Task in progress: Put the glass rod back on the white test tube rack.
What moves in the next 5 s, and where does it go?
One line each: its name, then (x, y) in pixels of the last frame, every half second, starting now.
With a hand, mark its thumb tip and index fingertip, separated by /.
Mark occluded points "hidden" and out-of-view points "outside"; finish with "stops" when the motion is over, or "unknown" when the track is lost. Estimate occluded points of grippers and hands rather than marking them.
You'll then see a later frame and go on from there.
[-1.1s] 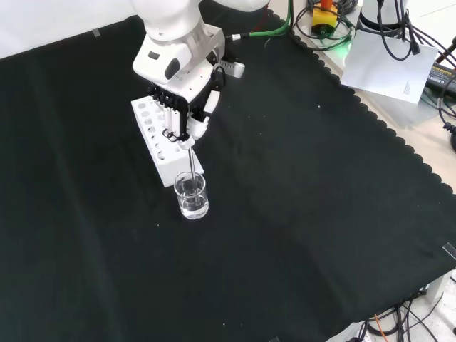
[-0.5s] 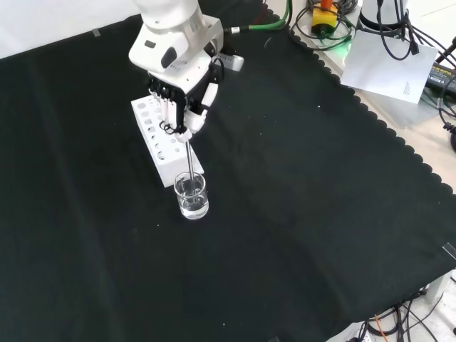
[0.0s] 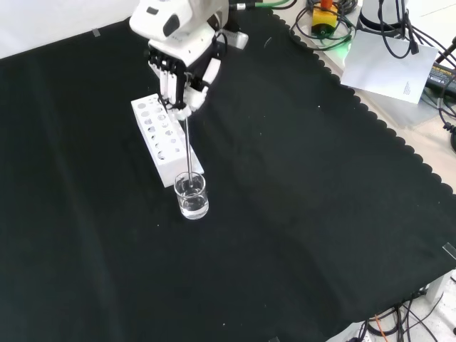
glass rod: (188, 149) (182, 125) (174, 107) (165, 88) (162, 79) (163, 79) (162, 84) (162, 89) (161, 93) (163, 101) (164, 106)
white and black robot hand: (190, 110)/(182, 115) (185, 83)/(177, 88) (176, 64)/(168, 69) (166, 45)/(158, 50) (163, 37)/(155, 41) (164, 37)/(156, 41) (163, 42)/(155, 47) (162, 48)/(153, 53) (161, 52)/(152, 57) (163, 61)/(155, 66) (162, 68)/(154, 73)

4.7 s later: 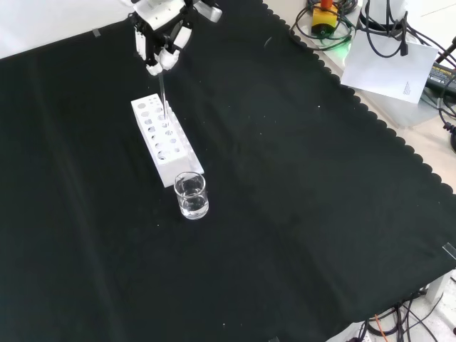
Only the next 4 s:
white and black robot hand: (164, 66)/(156, 71) (161, 70)/(153, 75) (160, 72)/(151, 77) (160, 72)/(152, 78) (161, 74)/(150, 79) (163, 74)/(146, 80) (161, 70)/(142, 75) (157, 62)/(136, 66) (155, 56)/(133, 60)

